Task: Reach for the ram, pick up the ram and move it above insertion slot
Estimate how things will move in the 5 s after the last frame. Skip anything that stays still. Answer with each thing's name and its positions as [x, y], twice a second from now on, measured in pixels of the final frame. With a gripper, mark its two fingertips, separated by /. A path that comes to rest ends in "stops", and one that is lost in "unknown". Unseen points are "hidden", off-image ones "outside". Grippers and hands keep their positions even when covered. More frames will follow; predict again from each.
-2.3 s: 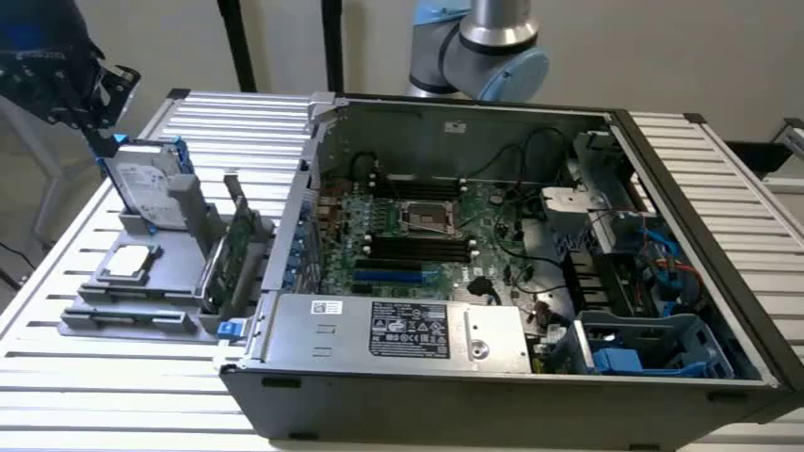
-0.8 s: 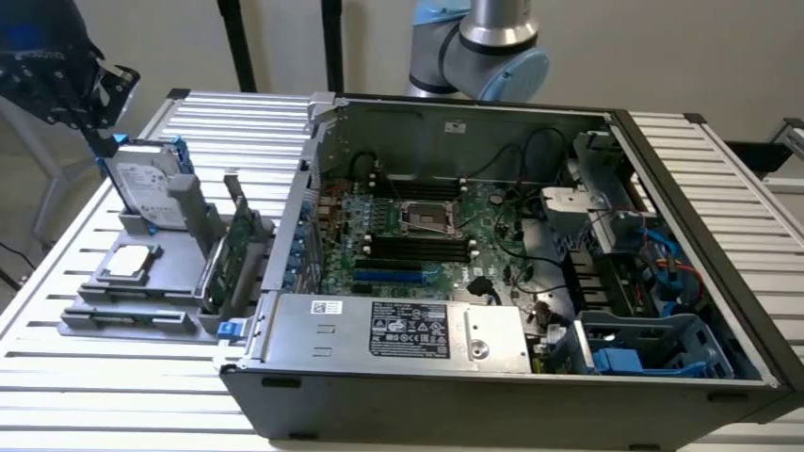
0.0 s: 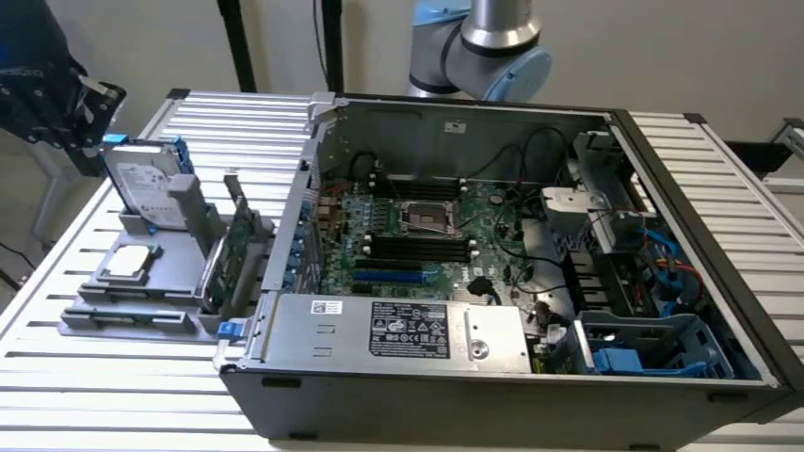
gripper: [99, 173]/[99, 173] [90, 191]/[89, 191] [83, 210]/[82, 210] [80, 218]/[80, 218] stops

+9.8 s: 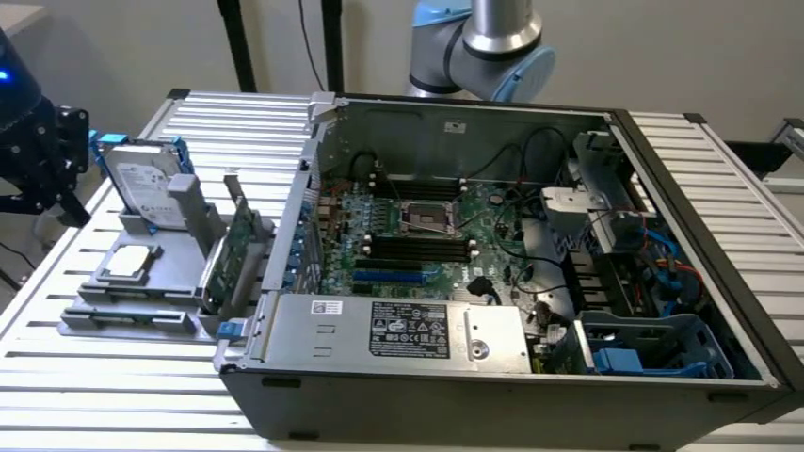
gripper: [82, 225]/[82, 225] [85, 226]/[84, 227] [86, 226]/[84, 228] [92, 221]/[80, 237] [96, 226]/[81, 248] [98, 236]/[83, 258] [100, 244]/[86, 266] [103, 251]/[90, 273] [106, 257]/[94, 279] [109, 264]/[97, 286] [112, 270]/[100, 292]

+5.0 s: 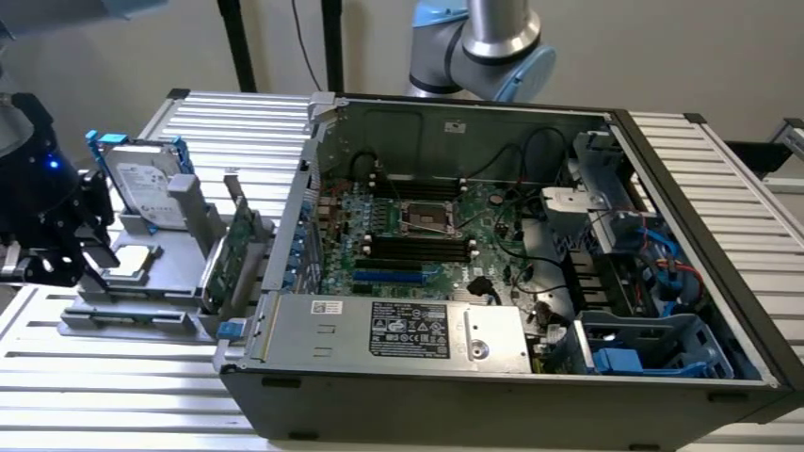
gripper: [112, 270]/[100, 292] [115, 276]/[104, 298] [118, 281]/[108, 303] [122, 286]/[111, 308] [125, 291]/[115, 312] [128, 295]/[118, 317] [131, 300]/[121, 321] [134, 304]/[124, 325] [137, 308]/[128, 329] [138, 311]/[130, 332] [137, 317]/[133, 326]

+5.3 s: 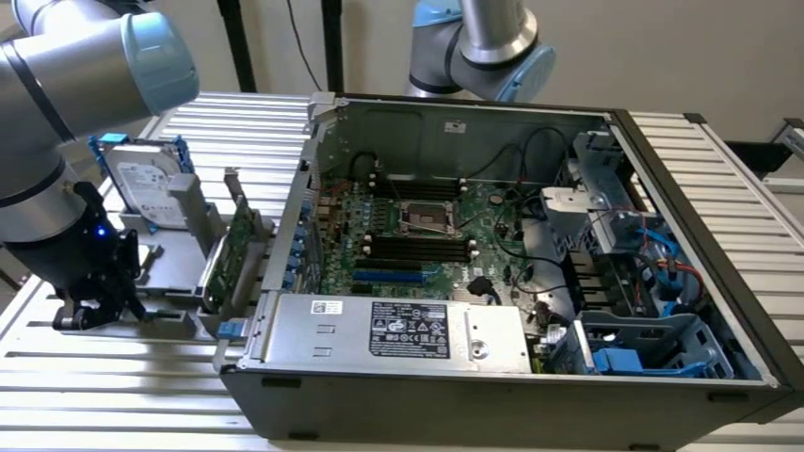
green RAM stick: [124, 319] [124, 319] [124, 319] [124, 319] [123, 317] [119, 312] [111, 304] [104, 293] [97, 282] [92, 272] [90, 260]
gripper: [135, 320]/[134, 323] [135, 320]/[134, 323] [135, 320]/[134, 323] [135, 320]/[134, 323] [135, 319]/[133, 322] [132, 316]/[131, 318] [127, 308]/[126, 311] [119, 297]/[117, 300] [110, 285]/[109, 288] [106, 277]/[105, 280] [107, 264]/[106, 267]

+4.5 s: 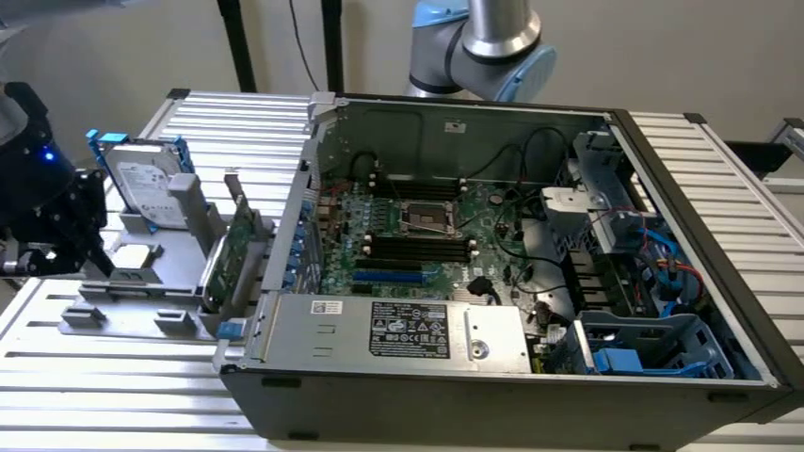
green RAM stick: [92, 272] [90, 260] [90, 247] [98, 236] [111, 227] [133, 220] [154, 212] [175, 204] [195, 196] [219, 191] [244, 191]
gripper: [106, 277]/[105, 280] [107, 264]/[106, 267] [105, 249]/[103, 252] [111, 237]/[110, 240] [127, 227]/[126, 230] [150, 220]/[149, 223] [174, 213]/[173, 215] [197, 204]/[197, 207] [221, 196]/[221, 199] [246, 191]/[246, 194] [272, 190]/[272, 193]

